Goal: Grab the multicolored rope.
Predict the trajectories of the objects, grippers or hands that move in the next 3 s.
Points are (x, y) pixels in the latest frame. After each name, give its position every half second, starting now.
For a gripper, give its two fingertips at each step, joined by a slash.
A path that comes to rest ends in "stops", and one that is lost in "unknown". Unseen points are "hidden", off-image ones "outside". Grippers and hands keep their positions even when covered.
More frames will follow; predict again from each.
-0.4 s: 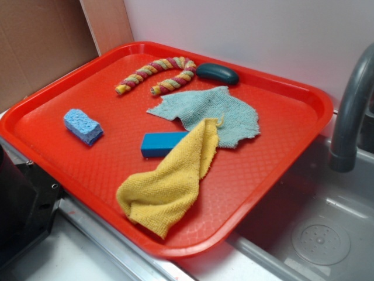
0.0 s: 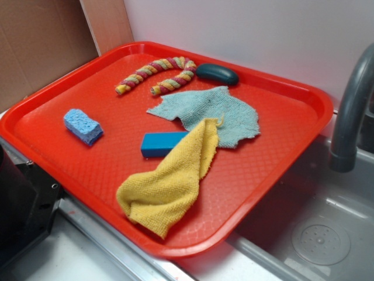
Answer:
multicolored rope: (162, 73) (162, 73) (162, 73) (162, 73) (160, 73) (155, 76) (125, 56)
robot's right gripper: outside (67, 28)/(99, 33) (86, 44)/(116, 49) (94, 60)/(125, 64) (126, 71)/(153, 76) (126, 83)/(142, 88) (87, 40)/(102, 40)

